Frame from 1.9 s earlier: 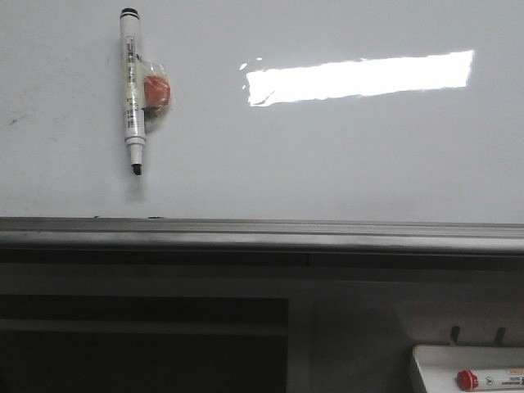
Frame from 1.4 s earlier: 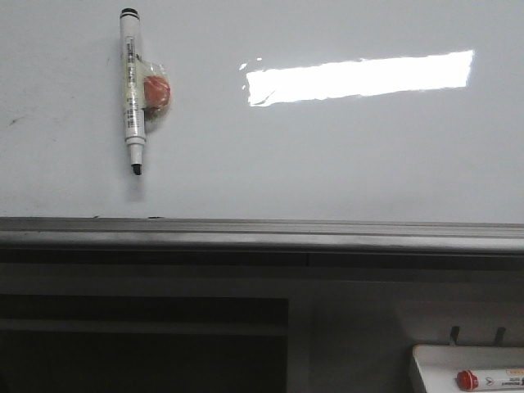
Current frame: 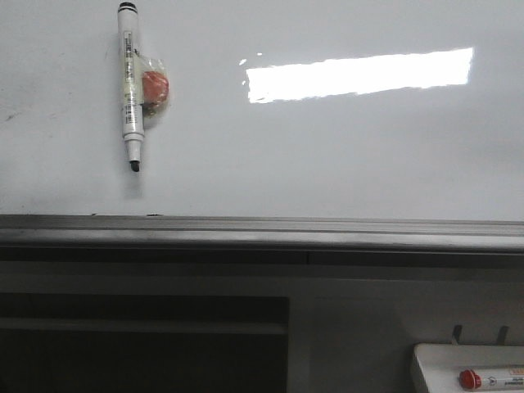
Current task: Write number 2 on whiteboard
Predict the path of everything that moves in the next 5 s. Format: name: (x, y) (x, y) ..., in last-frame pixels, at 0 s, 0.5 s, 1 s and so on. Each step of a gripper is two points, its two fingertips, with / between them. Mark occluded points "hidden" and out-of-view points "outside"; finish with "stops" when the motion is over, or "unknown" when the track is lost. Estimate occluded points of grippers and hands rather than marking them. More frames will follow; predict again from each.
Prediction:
white marker with black tip and taped red magnet: (134, 88) (123, 62) (112, 36) (101, 10) (78, 6) (54, 3) (138, 22) (219, 18) (297, 10) (252, 93) (375, 95)
right gripper: outside outside outside outside outside outside (144, 10)/(156, 2) outside outside (238, 85)/(254, 72) (360, 84)/(381, 75)

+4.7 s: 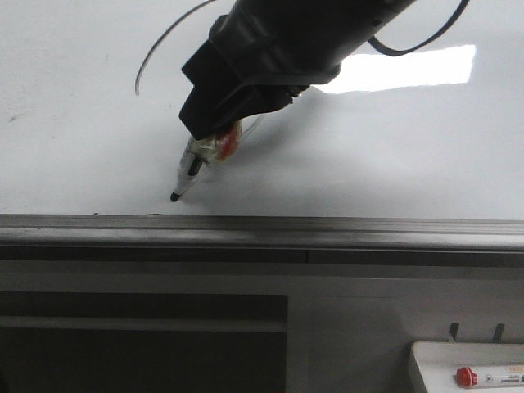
white marker with black tip and taped red magnet: (215, 131) (469, 74) hidden hidden hidden hidden hidden (70, 16) (78, 14) (85, 18) (85, 18)
left gripper: outside outside outside outside outside outside outside (88, 26)/(72, 20) (98, 17)/(73, 15) (115, 5)/(51, 13) outside
right gripper: (193, 128)/(215, 115) (459, 58)/(478, 51) outside outside outside outside outside outside outside outside outside

